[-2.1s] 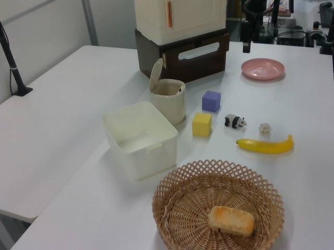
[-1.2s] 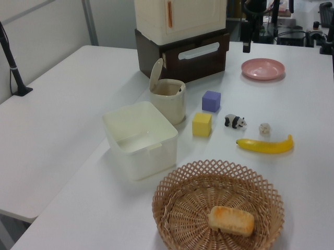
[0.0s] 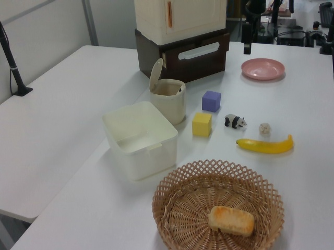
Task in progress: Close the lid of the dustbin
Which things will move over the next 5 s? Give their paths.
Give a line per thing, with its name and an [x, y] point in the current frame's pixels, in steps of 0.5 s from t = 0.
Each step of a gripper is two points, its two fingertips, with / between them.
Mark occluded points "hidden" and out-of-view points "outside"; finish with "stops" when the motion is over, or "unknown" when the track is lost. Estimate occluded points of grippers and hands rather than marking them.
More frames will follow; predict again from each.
gripper: [253, 43]/[247, 54] [251, 50]/[249, 55] [250, 53]/[250, 53] [241, 52]/[241, 53] [210, 59]/[210, 59] [186, 50]/[185, 50] [165, 45]/[165, 45] [157, 45]/[157, 45] [154, 53]/[154, 53] [154, 56]/[154, 56] [158, 61]/[157, 61]

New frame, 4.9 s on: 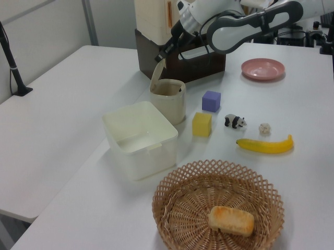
cream dustbin lid: [157, 75] [162, 80] [167, 86] stops
gripper: [157, 60]/[157, 60] [167, 71]/[167, 71] [173, 86]/[173, 86] [173, 89]/[173, 89] [178, 78]/[178, 78] [205, 55]/[205, 55] [236, 40]/[236, 40] [244, 40]/[243, 41] [248, 40]/[242, 49] [249, 37]/[241, 48] [249, 36]/[241, 47]

